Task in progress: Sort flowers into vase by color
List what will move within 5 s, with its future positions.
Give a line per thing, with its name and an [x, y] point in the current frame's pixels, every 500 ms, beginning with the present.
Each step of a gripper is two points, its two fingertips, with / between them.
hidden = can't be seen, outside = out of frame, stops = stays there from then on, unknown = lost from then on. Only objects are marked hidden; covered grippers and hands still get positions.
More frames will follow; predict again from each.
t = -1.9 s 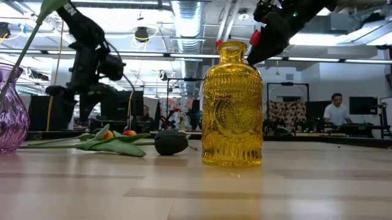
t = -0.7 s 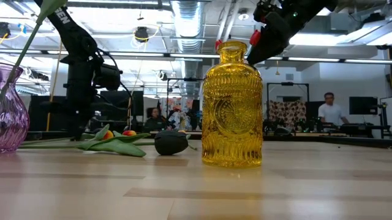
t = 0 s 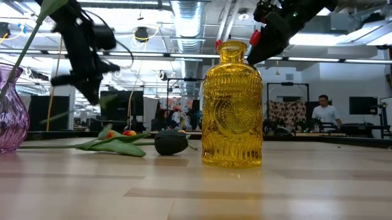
tulip with green stem and leaves: [91, 106] [73, 66] [55, 26] [45, 19] hidden hidden [67, 5] [60, 7] [39, 4] [35, 9] [41, 11]
robot's left gripper: [96, 104]/[96, 104] [73, 66]/[73, 66] [57, 33]/[57, 33] [56, 13]/[56, 13] outside outside outside outside outside outside outside

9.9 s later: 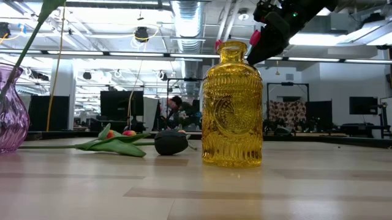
tulip with green stem and leaves: hidden hidden hidden hidden hidden hidden [11, 29] [10, 29] [12, 29] [23, 26] [24, 26]

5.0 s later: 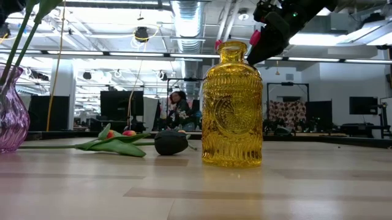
robot's left gripper: outside outside outside outside [100, 6]/outside [93, 33]/[99, 28] [88, 51]/[95, 48] [90, 71]/[97, 69] [92, 89]/[98, 89] [94, 111]/[101, 112] [94, 123]/[101, 125]

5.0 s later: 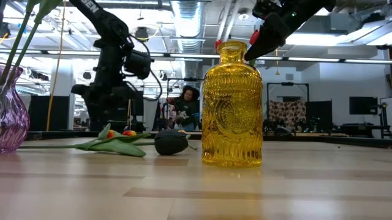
orange-yellow tulip: [102, 136] [102, 136] [102, 137] [101, 136] [109, 119] [144, 61] [164, 23] [168, 21] stops
robot's left gripper: [94, 123]/[101, 125] [95, 136]/[102, 137] [95, 140]/[104, 140] [99, 141]/[100, 141] [108, 124]/[109, 124] [146, 65]/[146, 65] [167, 30]/[167, 30] [172, 13]/[172, 13] [174, 7]/[174, 7] [174, 5]/[174, 4] [174, 6]/outside
robot's right gripper: [245, 58]/[246, 60] [245, 58]/[246, 60] [245, 58]/[246, 60] [245, 58]/[246, 60] [245, 58]/[246, 60] [228, 34]/[230, 41] [194, 19]/[197, 29] [174, 15]/[178, 26] [169, 8]/[172, 18] [168, 8]/[169, 12] [171, 7]/[171, 8]

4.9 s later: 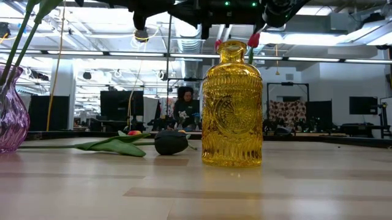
orange-yellow tulip: [170, 23] hidden hidden hidden [234, 16] [241, 24] [232, 40] [231, 43] [227, 45] [224, 46] [224, 46]
robot's left gripper: [174, 6]/[174, 2] [167, 9]/[168, 1] [155, 27]/[157, 20] [155, 28]/[157, 20] [155, 28]/[157, 19] [155, 28]/[157, 19] [155, 28]/[157, 19] [155, 28]/[157, 20] [155, 28]/[157, 19] [148, 40]/[153, 32] [137, 86]/[145, 81]
robot's right gripper: [169, 9]/[169, 10] outside outside outside outside outside outside [221, 0]/[221, 2] outside/[223, 7] outside/[247, 14] [251, 19]/[253, 30]

